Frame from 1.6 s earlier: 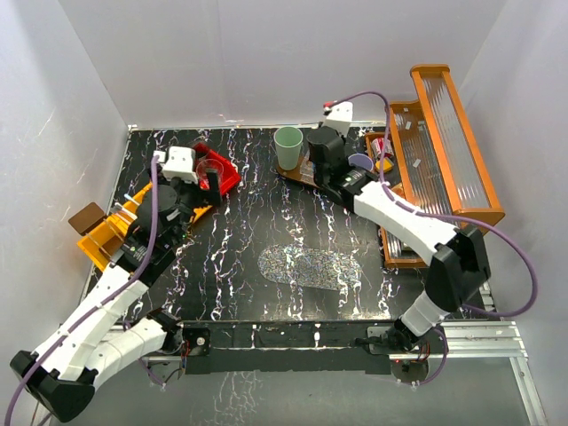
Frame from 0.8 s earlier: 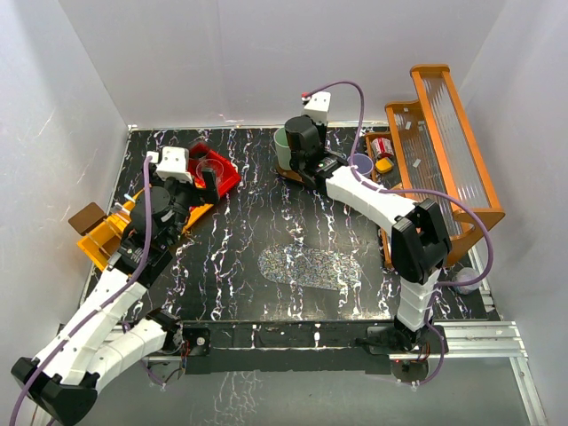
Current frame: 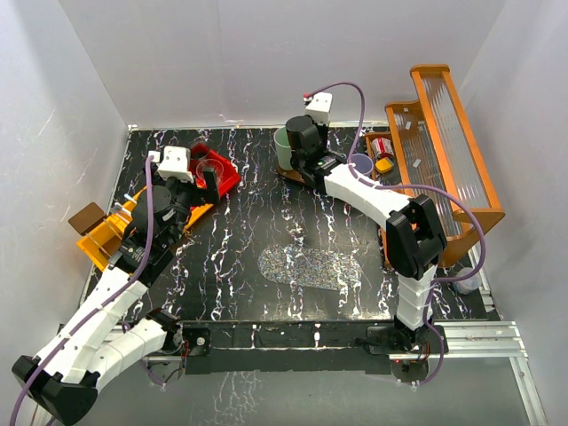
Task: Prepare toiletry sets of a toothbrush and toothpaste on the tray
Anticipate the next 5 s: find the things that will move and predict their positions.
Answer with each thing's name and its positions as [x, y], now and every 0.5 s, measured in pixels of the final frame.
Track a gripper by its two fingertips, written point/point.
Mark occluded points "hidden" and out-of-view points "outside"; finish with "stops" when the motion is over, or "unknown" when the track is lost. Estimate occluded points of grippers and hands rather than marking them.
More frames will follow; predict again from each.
robot's left gripper: [178, 167]/[216, 171] [178, 167]/[216, 171] [178, 167]/[216, 171] [178, 167]/[216, 171] [178, 167]/[216, 171] [178, 167]/[216, 171] [179, 167]/[216, 171] [184, 170]/[221, 174] [176, 179]/[209, 173] [159, 163]/[182, 160] [154, 159]/[166, 158]
robot's right gripper: [319, 128]/[320, 128] [320, 128]/[321, 128] [319, 131]/[320, 131] [318, 133]/[319, 133] [319, 137]/[320, 138] [319, 138]/[320, 138] [317, 140]/[321, 141] [309, 137]/[337, 141] [301, 207]/[329, 198] [306, 208]/[334, 195] [308, 211]/[336, 198]

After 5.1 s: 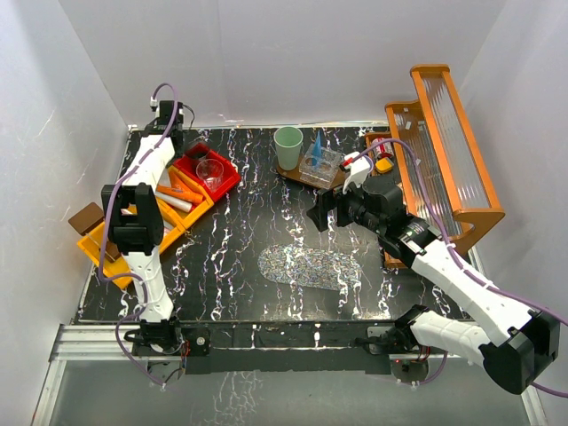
white toothpaste tube with red cap: [165, 179] [165, 179] [165, 175] [190, 147] [261, 200] [275, 237] [296, 232] [320, 210] [337, 164] hidden hidden
robot's left gripper: [155, 159]/[166, 158] [156, 160]/[164, 160] [159, 160]/[160, 160] [158, 118]/[159, 118] [257, 182]/[257, 183] [278, 221]/[279, 222] [279, 227]/[279, 227] [260, 178]/[276, 195] [209, 159]/[240, 171] [194, 158]/[227, 168] [192, 158]/[227, 168]
robot's right gripper: [308, 211]/[336, 198] [308, 212]/[336, 199] [308, 212]/[336, 199] [315, 203]/[345, 194] [293, 220]/[310, 200] [281, 232]/[282, 223] [278, 229]/[278, 228] [307, 205]/[308, 205] [347, 150]/[348, 151] [337, 125]/[338, 125] [335, 126]/[337, 126]

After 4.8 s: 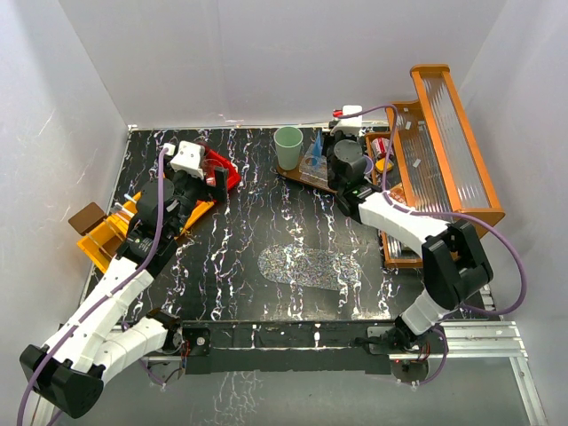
robot's left gripper: [193, 158]/[228, 168] [191, 158]/[227, 167] [190, 158]/[226, 167] [190, 158]/[226, 167] [190, 158]/[226, 167] [190, 158]/[226, 167] [191, 158]/[226, 168] [191, 158]/[227, 168] [193, 160]/[228, 169] [199, 187]/[232, 189] [145, 198]/[166, 190]
robot's right gripper: [335, 125]/[336, 125] [336, 126]/[337, 126] [334, 129]/[335, 130] [333, 130]/[334, 130] [333, 134]/[334, 134] [331, 140]/[332, 140] [331, 142]/[332, 142] [330, 142]/[333, 142] [328, 139]/[351, 141] [319, 193]/[346, 187] [319, 205]/[345, 197]

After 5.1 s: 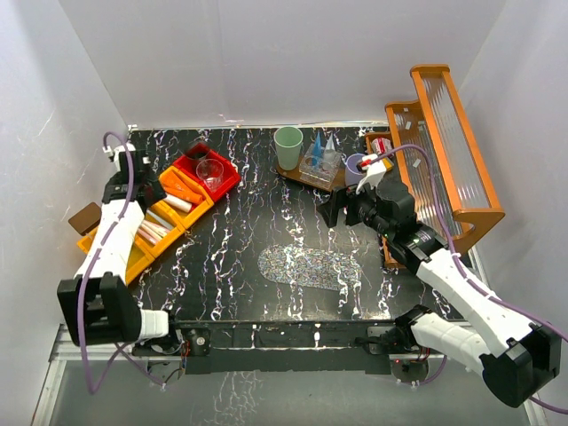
light blue toothbrush: [154, 215] [154, 215] [153, 215] [150, 217] [160, 198] [230, 206] [280, 213] [294, 207] [302, 198] [299, 193] [297, 193]
robot's left gripper: [139, 203]/[154, 195] [130, 206]/[137, 201] [133, 204]/[137, 201] [136, 205]/[137, 204] [136, 170]/[137, 169] [241, 167]/[242, 167] [285, 197]/[285, 198] [288, 195]/[290, 205] [294, 219]/[297, 229] [297, 228]/[298, 230] [294, 227]/[295, 229]
robot's right gripper: [318, 206]/[344, 197] [318, 207]/[344, 198] [318, 209]/[344, 200] [318, 210]/[343, 201] [316, 211]/[342, 202] [290, 220]/[299, 210] [280, 227]/[279, 217] [278, 220]/[278, 219] [291, 201]/[291, 200] [294, 196]/[299, 194] [299, 185]/[303, 184]

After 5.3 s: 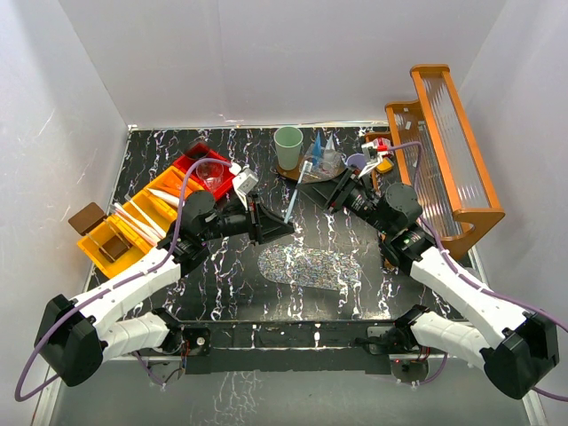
light blue toothbrush: [296, 193] [300, 191] [304, 189] [307, 180] [306, 157] [301, 158] [302, 159] [304, 160] [307, 161] stops
robot's left gripper: [294, 227]/[295, 229] [294, 228]/[295, 230] [294, 228]/[295, 230] [228, 170]/[248, 173] [213, 164]/[240, 172] [208, 165]/[236, 173] stops
robot's right gripper: [298, 183]/[302, 182] [299, 176]/[300, 176] [299, 177]/[300, 177] [304, 167]/[305, 166] [301, 144]/[301, 143] [292, 147]/[292, 146] [294, 149]/[294, 148] [298, 150]/[298, 149] [300, 153]/[301, 152] [302, 156]/[302, 155] [302, 158]/[303, 154]

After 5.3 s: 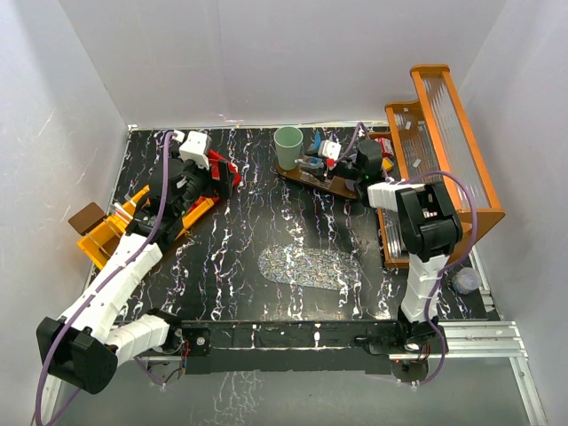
white toothbrush: [146, 216] [146, 216] [146, 216] [146, 216] [146, 216] [146, 217] [158, 215] [196, 208] [234, 200] [261, 200] [267, 215]
robot's left gripper: [206, 166]/[234, 173] [202, 167]/[230, 171] [155, 195]/[179, 183] [140, 210]/[149, 204] [135, 213]/[141, 208] [136, 211]/[140, 209] [138, 210]/[141, 208] [139, 203]/[140, 202] [192, 143]/[194, 143] [273, 199]/[274, 200] [279, 212]/[279, 213]
robot's right gripper: [301, 166]/[305, 154] [305, 177]/[316, 152] [301, 187]/[323, 169] [310, 177]/[337, 166] [308, 179]/[334, 167] [307, 180]/[334, 167] [308, 181]/[334, 169] [308, 181]/[334, 169] [300, 186]/[321, 174] [287, 204]/[290, 190] [272, 206]/[273, 201]

